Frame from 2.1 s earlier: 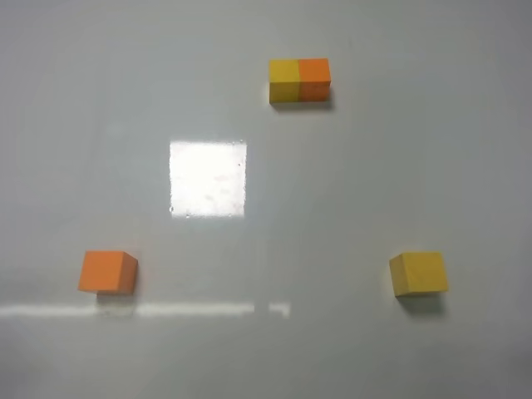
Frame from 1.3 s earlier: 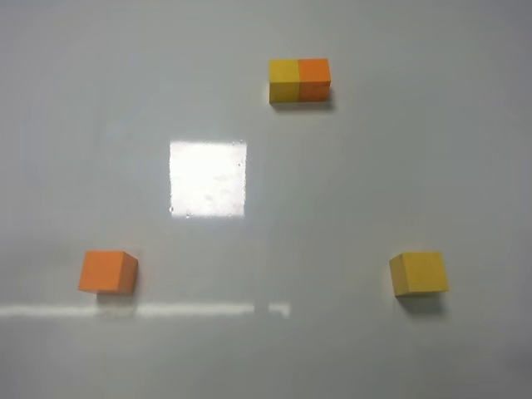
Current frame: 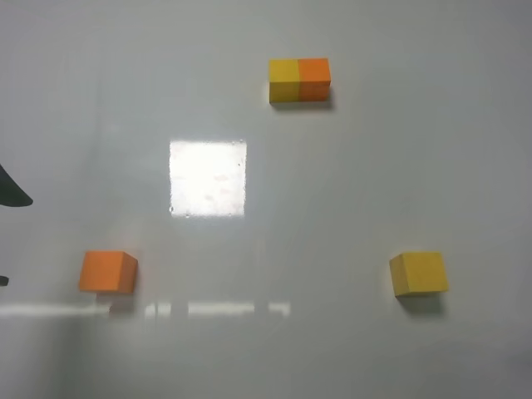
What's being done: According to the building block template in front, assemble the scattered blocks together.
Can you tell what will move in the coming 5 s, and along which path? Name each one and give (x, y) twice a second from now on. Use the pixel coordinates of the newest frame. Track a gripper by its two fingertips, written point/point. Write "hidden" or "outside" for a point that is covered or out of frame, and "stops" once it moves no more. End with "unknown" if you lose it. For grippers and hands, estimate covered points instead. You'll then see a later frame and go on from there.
orange cube: (108, 273) (108, 273) (108, 273) (108, 273) (107, 262) (106, 241) (211, 127) (310, 136) (316, 150) (317, 159) (317, 159)
left gripper: (32, 202)/(8, 281) (61, 215)/(42, 295) (89, 227)/(77, 308) (108, 236)/(98, 311) (115, 232)/(107, 296) (116, 219)/(110, 264) (216, 106)/(213, 154) (315, 114)/(318, 146) (321, 128)/(324, 160) (321, 132)/(324, 173) (272, 99)/(273, 147)

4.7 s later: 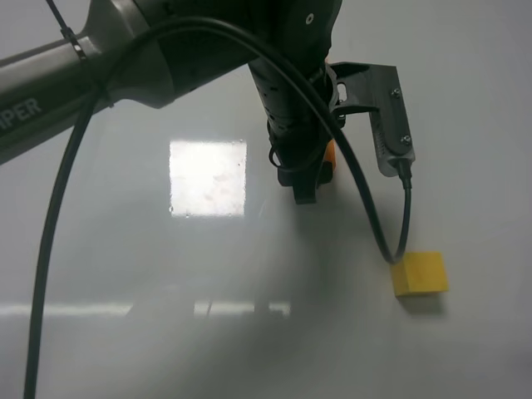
left gripper: (320, 126)/(323, 179) (234, 78)/(233, 121) (147, 30)/(143, 64) outside outside outside outside outside outside outside outside

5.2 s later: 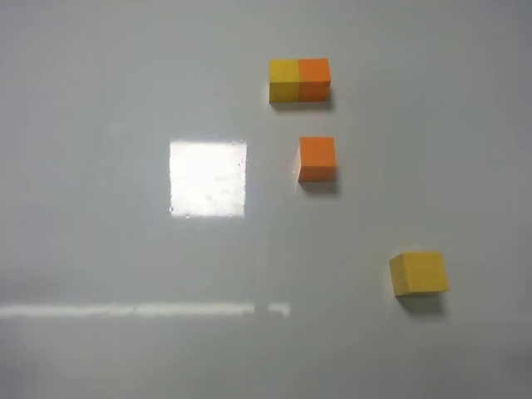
yellow cube: (418, 274) (418, 274) (418, 274) (418, 274) (418, 274) (418, 274) (420, 274) (431, 263) (355, 177) (289, 116) (275, 142)
right gripper: outside outside (490, 208)/(481, 289) (447, 220)/(452, 300) (409, 230)/(416, 304) (399, 236)/(403, 308) (396, 249)/(398, 297) (404, 244)/(408, 288) (336, 161)/(339, 208) (276, 102)/(277, 147) (264, 128)/(263, 164)

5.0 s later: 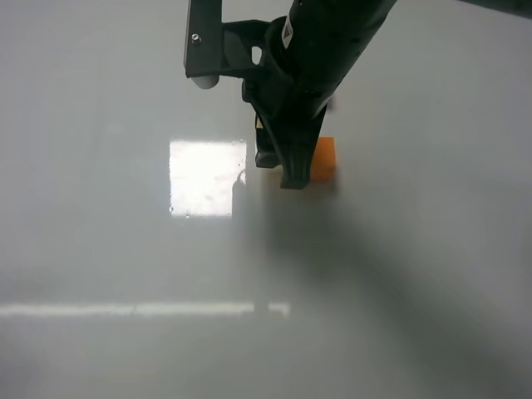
orange cube: (317, 159) (317, 159) (324, 158) (327, 157) hidden hidden hidden hidden (330, 157) stops
yellow cube: (275, 141) (275, 150) (290, 157) (294, 157) stops
right gripper: (264, 127)/(263, 164) (264, 135)/(263, 170) (279, 142)/(278, 178) (283, 142)/(282, 178) (299, 135)/(298, 183) (306, 136)/(307, 183) (307, 139)/(309, 181) (307, 138)/(310, 181) (310, 108)/(309, 161) outside outside

